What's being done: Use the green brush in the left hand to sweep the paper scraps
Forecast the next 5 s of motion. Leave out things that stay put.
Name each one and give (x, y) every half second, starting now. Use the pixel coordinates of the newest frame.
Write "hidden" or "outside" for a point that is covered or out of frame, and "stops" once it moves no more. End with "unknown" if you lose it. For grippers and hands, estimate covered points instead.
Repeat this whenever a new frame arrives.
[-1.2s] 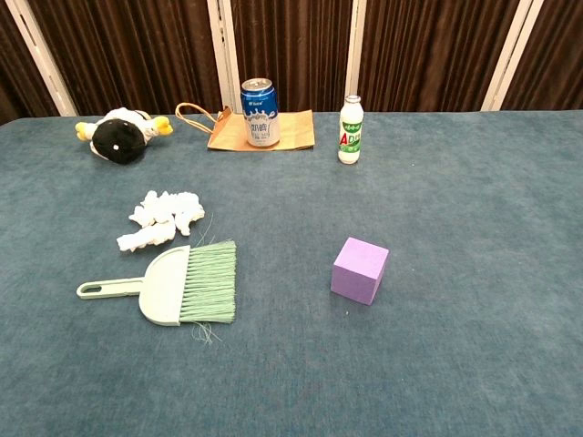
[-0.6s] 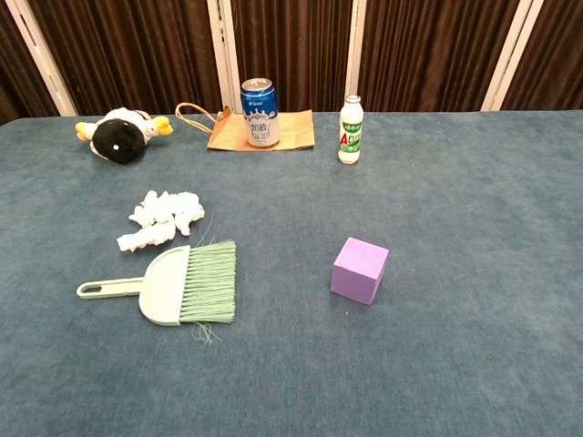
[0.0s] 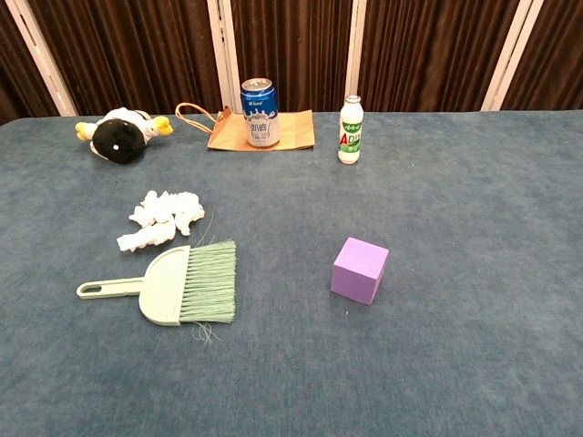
green hand brush: (171, 285) (171, 285) (171, 285) (172, 284) (172, 283) (172, 283) (177, 271) (197, 223) (189, 206) (105, 188) (27, 138)
large crumpled paper scrap: (147, 236) (147, 236) (147, 236) (147, 236) (147, 236) (147, 236) (147, 236) (147, 236) (142, 236) (115, 233) (73, 220)
round crumpled paper scrap: (148, 212) (148, 212) (148, 212) (148, 212) (148, 212) (148, 212) (148, 212) (148, 212) (148, 212) hidden (69, 191)
medium crumpled paper scrap: (180, 212) (180, 212) (180, 212) (180, 212) (180, 212) (180, 212) (180, 212) (180, 212) (180, 212) hidden (130, 196)
small crumpled paper scrap: (185, 200) (185, 200) (185, 200) (185, 200) (185, 200) (185, 200) (185, 200) hidden hidden (182, 190) (166, 173)
robot's left hand: outside (76, 278) (100, 272) (106, 284) (109, 277) (103, 278) (100, 261) (118, 179) (132, 175) (12, 161) outside

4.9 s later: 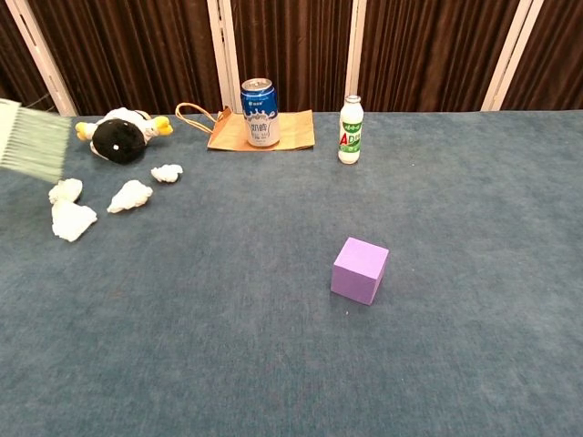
green hand brush: (0, 133) (113, 161) (103, 190) (0, 155) (55, 140) (134, 148) (152, 162) (107, 174) (0, 168) (13, 109) (89, 282)
large crumpled paper scrap: (73, 220) (74, 218) (69, 218) (40, 212) (27, 206) (28, 208) (28, 208) (24, 207) (0, 206) hidden hidden
round crumpled paper scrap: (66, 191) (79, 191) (78, 191) (72, 192) (72, 193) (72, 193) (72, 193) (72, 193) hidden (11, 188) (11, 188)
medium crumpled paper scrap: (130, 196) (130, 197) hidden (97, 184) (98, 187) (98, 187) (98, 187) (86, 190) (35, 201) stops
small crumpled paper scrap: (167, 173) (165, 174) (165, 174) (165, 174) (165, 174) (165, 174) (165, 174) hidden (62, 188) stops
robot's left hand: outside (53, 140) (38, 172) outside outside (64, 121) (105, 143) (38, 156) outside outside outside

